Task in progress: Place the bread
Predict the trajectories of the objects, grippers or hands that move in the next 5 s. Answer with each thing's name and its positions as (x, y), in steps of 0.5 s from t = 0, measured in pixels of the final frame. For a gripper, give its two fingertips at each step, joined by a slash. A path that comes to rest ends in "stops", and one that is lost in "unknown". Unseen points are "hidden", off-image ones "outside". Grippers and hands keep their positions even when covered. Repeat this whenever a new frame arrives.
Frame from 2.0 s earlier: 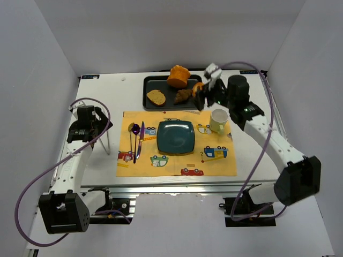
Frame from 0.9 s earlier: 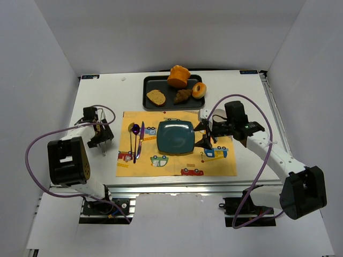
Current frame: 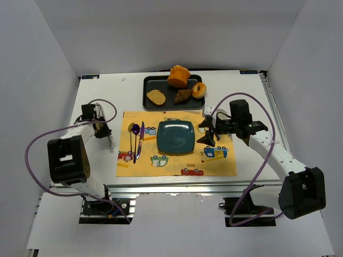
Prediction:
metal tongs: (106, 129) (148, 94) (163, 84) (166, 90) (167, 93) (168, 92) stops
robot's left gripper: (109, 134)/(110, 133) (159, 92)/(159, 92) (166, 92)/(168, 90) (166, 96)/(169, 93) (166, 97)/(169, 93) (167, 98)/(169, 93) (167, 94)/(169, 89) (167, 94)/(169, 89) (168, 93)/(169, 88) (168, 96)/(169, 90) (168, 96)/(169, 91)
robot's right gripper: (196, 141)/(198, 127) (206, 130)/(211, 117) stops

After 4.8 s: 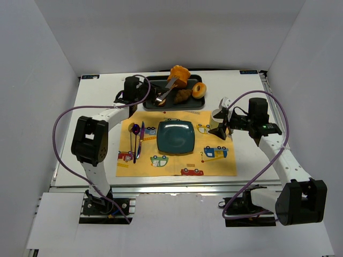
orange muffin-shaped bread: (178, 77) (179, 77) (180, 77) (180, 78) (180, 75) (179, 73) (177, 84) (175, 109) (174, 123) (174, 125) (173, 127)
metal tongs: (167, 89) (168, 90) (169, 90) (169, 89) (169, 86) (167, 86) (163, 98) (159, 122) (157, 137) (156, 140) (155, 144)
robot's left gripper: (168, 95)/(169, 90) (169, 97)/(170, 91) (170, 94)/(170, 91) (170, 95)/(170, 92) (169, 92)/(170, 89) (167, 89)/(168, 87) (161, 103)/(162, 101) (155, 131)/(156, 128) (156, 143)/(157, 140) (154, 146)/(157, 142) (153, 149)/(155, 146)

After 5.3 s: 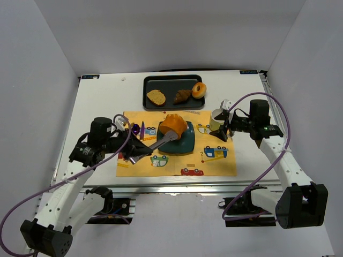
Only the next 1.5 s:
metal tongs: (154, 147) (134, 109) (97, 136) (96, 132)
robot's left gripper: (152, 151)/(152, 151) (133, 113)/(134, 113) (100, 136)/(101, 136) (98, 137)/(104, 137)

